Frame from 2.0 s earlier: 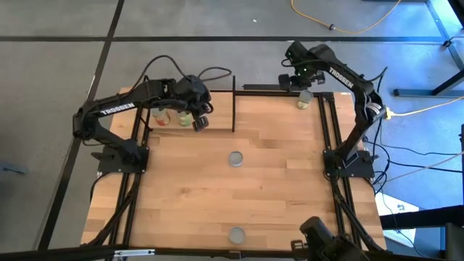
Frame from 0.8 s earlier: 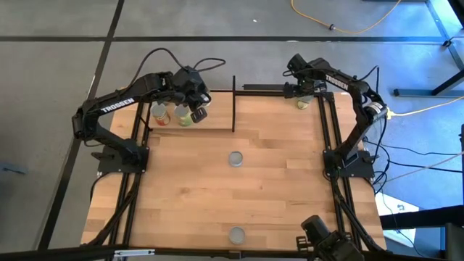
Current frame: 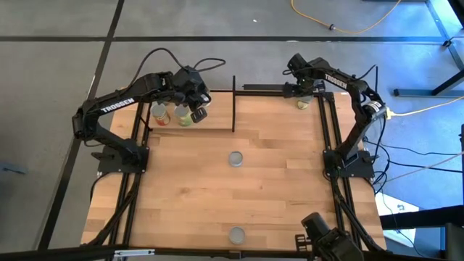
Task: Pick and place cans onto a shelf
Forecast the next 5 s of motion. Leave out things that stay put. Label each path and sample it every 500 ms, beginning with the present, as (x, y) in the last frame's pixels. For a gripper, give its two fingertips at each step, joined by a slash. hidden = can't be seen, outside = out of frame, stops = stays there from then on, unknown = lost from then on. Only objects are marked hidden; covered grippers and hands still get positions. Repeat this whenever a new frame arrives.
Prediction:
tall can with cream and green label: (304, 99) (304, 99) (304, 99) (301, 98) (283, 99) (249, 121) (225, 157) hidden hidden hidden hidden
robot's left gripper: (204, 100)/(204, 101) (204, 100)/(204, 102) (204, 100)/(204, 102) (204, 100)/(204, 102) (203, 100)/(203, 102) (197, 113)/(197, 115) (184, 116)/(184, 118) stops
robot's right gripper: (299, 96)/(301, 96) (299, 97)/(301, 97) (299, 98)/(301, 98) (296, 97)/(296, 97) (283, 97)/(283, 97) (256, 124)/(256, 124) (224, 162)/(224, 162) (229, 180)/(229, 180) (233, 181)/(233, 181) (232, 182)/(232, 181) (227, 181)/(227, 180)

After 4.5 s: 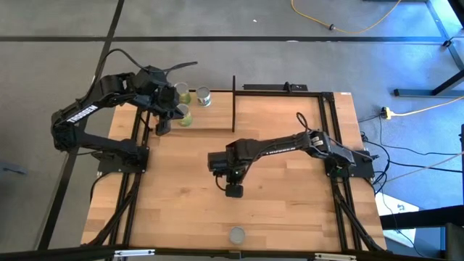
robot's left gripper: (184, 115)/(184, 117) (183, 116)/(183, 118) (183, 115)/(183, 117) (184, 120)/(184, 122) (195, 147)/(194, 149) (219, 164)/(219, 166) (226, 165)/(226, 167) (228, 159)/(229, 161) (227, 166)/(228, 167) stops
robot's right gripper: (232, 182)/(232, 181) (227, 181)/(227, 180) (226, 180)/(226, 178) (228, 176)/(227, 174) (237, 170)/(236, 168) (263, 126)/(263, 124) (270, 122)/(271, 120) stops

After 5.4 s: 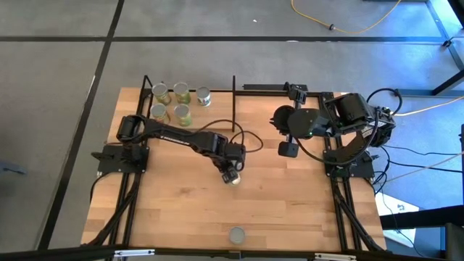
tall can with cream and green label: (233, 176) (234, 181) (235, 182) (227, 165) (212, 133) (204, 117) (202, 113) stops
robot's left gripper: (227, 166)/(228, 168) (227, 168)/(227, 168) (227, 170)/(227, 170) (222, 157)/(222, 157) (213, 133)/(213, 133) (210, 120)/(210, 120) (210, 121)/(210, 121) (203, 106)/(203, 106) (199, 108)/(199, 108) (201, 112)/(201, 112) (202, 110)/(202, 110)

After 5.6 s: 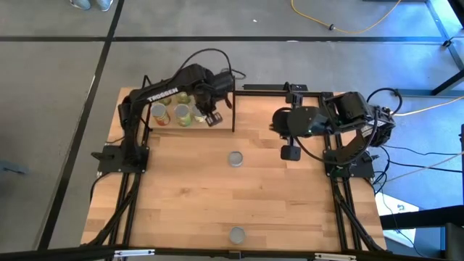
robot's left gripper: (208, 112)/(208, 112) (215, 151)/(215, 151) (226, 162)/(225, 164) (235, 165)/(233, 167) (235, 162)/(234, 164) (237, 161)/(236, 163) (236, 163)/(235, 165) (236, 163)/(236, 165) (236, 163)/(236, 165) (238, 164)/(238, 164) (239, 142)/(239, 142)
robot's right gripper: (270, 128)/(270, 126) (268, 140)/(268, 138) (273, 136)/(273, 134) (277, 138)/(276, 136) stops

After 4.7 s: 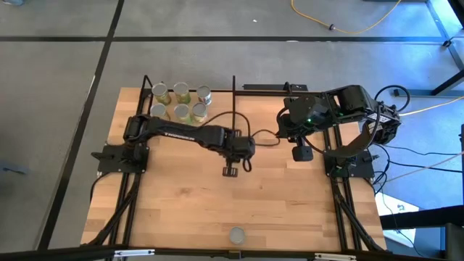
robot's left gripper: (239, 158)/(239, 158) (232, 130)/(232, 130) (223, 109)/(223, 109) (223, 89)/(223, 89) (224, 97)/(224, 97) (225, 100)/(225, 100) stops
robot's right gripper: (276, 138)/(276, 136) (276, 131)/(276, 129) (277, 117)/(277, 115) stops

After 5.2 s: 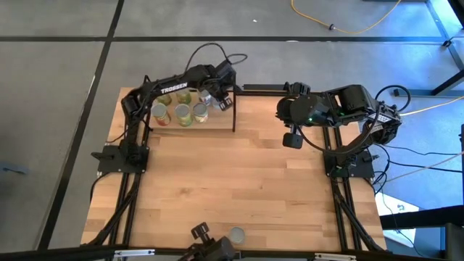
robot's left gripper: (224, 96)/(225, 97) (218, 101)/(218, 101) (217, 100)/(217, 100) (215, 108)/(215, 108) (215, 99)/(215, 99) (218, 98)/(218, 98) (219, 97)/(219, 97) (222, 96)/(222, 96) (220, 119)/(220, 119) (206, 165)/(206, 165) (193, 193)/(193, 193)
robot's right gripper: (276, 117)/(276, 115) (276, 117)/(276, 115) (274, 116)/(275, 114) (274, 116)/(274, 114) (274, 116)/(274, 114) (274, 116)/(274, 114) (274, 115)/(274, 113) (274, 114)/(274, 112) (276, 132)/(276, 130) (277, 160)/(276, 158) (268, 193)/(267, 191)

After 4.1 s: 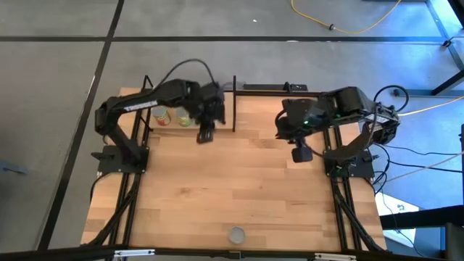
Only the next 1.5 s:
robot's left gripper: (217, 130)/(217, 130) (202, 175)/(202, 175) (192, 196)/(192, 196) (197, 209)/(197, 209)
robot's right gripper: (276, 138)/(276, 136) (275, 171)/(274, 169) (265, 202)/(264, 200) (258, 215)/(257, 213)

